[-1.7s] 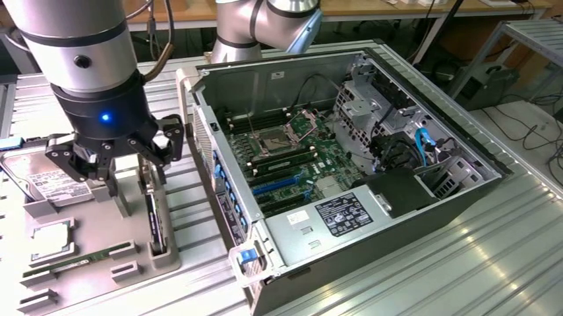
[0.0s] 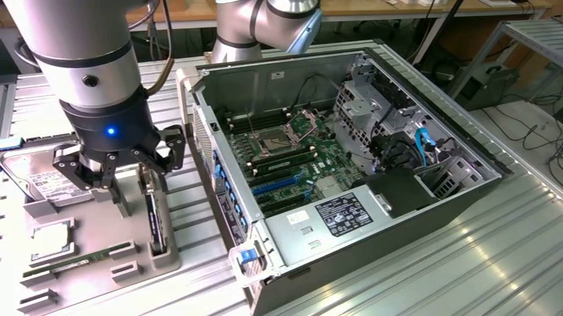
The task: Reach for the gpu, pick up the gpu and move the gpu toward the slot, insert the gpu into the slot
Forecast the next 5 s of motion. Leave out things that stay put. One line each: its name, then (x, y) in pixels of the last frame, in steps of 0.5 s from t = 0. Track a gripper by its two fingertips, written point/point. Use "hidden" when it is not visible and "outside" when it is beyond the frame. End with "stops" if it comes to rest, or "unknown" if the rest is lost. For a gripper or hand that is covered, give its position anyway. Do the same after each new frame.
gripper: (163, 189)/(121, 199) (163, 192)/(122, 202) (163, 193)/(122, 204) (164, 195)/(123, 206) (164, 197)/(124, 208) (167, 199)/(127, 209) (167, 201)/(128, 211) (168, 204)/(129, 214) (169, 207)/(131, 217) (170, 210)/(132, 220) (170, 212)/(133, 222)

